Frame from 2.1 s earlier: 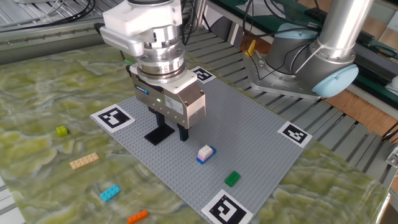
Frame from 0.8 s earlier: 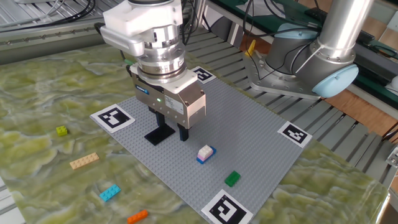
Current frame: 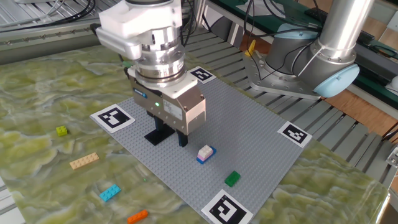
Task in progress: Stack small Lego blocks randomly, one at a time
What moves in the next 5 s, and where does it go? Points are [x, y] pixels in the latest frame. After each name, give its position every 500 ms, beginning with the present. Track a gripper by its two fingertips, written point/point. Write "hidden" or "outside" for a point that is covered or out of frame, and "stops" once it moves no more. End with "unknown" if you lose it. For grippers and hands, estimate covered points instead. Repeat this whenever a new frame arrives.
gripper: [184, 146]/[162, 132] [182, 150]/[160, 136] [181, 148]/[159, 134] [184, 147]/[161, 133] [186, 149]/[164, 134] [188, 151]/[166, 136] [193, 148]/[172, 134] [198, 147]/[177, 133] [199, 149]/[178, 135] stops

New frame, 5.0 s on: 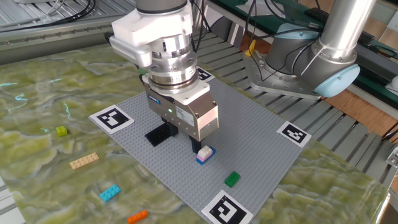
gripper: [198, 151]/[177, 137] [198, 152]/[177, 137] [198, 150]/[177, 136] [192, 149]/[171, 135] [187, 154]/[166, 139] [182, 153]/[160, 138] [179, 152]/[158, 136] stops

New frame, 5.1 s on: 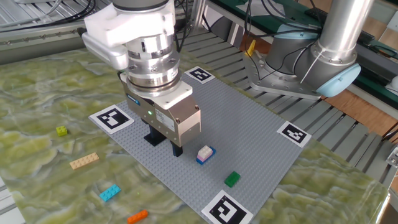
gripper: [179, 154]/[157, 137] [179, 157]/[157, 141] [174, 155]/[160, 144] [176, 138]/[163, 128] [167, 126]/[160, 120] [160, 124]/[158, 122] [163, 125]/[161, 123] [165, 127]/[163, 125] [165, 128]/[163, 126] stops

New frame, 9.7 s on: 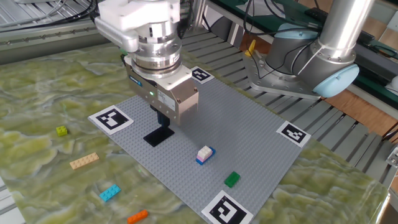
gripper: [166, 126]/[164, 125] [167, 129]/[165, 128] [163, 136]/[161, 134] [161, 135]/[158, 133] [159, 133]/[157, 131] [156, 136]/[153, 135] [155, 138]/[153, 136] [158, 126]/[156, 124] [162, 127]/[160, 125] [164, 130]/[162, 128] [167, 133]/[165, 131]

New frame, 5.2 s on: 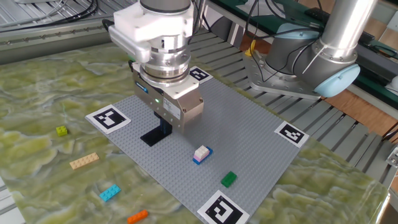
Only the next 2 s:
gripper: [167, 134]/[165, 133] [166, 129]/[164, 127] [155, 118]/[153, 116] [142, 122]/[139, 120] [134, 120]/[131, 118]

